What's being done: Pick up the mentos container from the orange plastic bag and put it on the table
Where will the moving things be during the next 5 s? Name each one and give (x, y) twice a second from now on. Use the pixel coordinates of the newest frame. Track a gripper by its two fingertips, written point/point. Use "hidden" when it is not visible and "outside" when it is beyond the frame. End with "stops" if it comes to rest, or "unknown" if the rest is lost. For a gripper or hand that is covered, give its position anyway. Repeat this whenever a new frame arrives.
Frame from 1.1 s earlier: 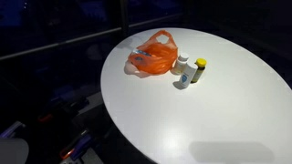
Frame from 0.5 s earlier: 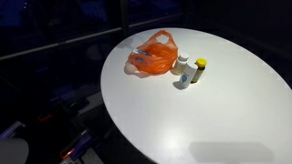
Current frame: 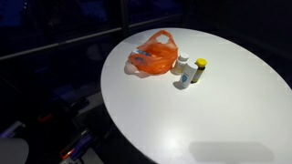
gripper: outside outside outside (127, 8)/(116, 0) (127, 7)/outside (135, 23)/(125, 14) (143, 44)/(134, 33) (145, 53)/(137, 42) (144, 58)/(136, 47) (143, 60)/(135, 50) (143, 62)/(135, 52)

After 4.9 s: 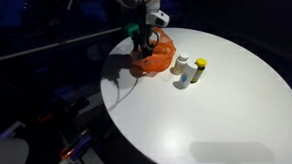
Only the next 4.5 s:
clear blue mentos container: (144, 56) (146, 57) (148, 50) (150, 42) (151, 35) (159, 45) (162, 64) (163, 79) (162, 91) (162, 95)
gripper: (143, 61)/(135, 51) (143, 64)/(136, 54) (143, 65)/(137, 57) (145, 53)/(140, 46) (148, 39)/(142, 32) (155, 47)/(149, 38) (156, 70)/(152, 59) (155, 86)/(152, 74) (155, 96)/(152, 85) (156, 94)/(151, 78)

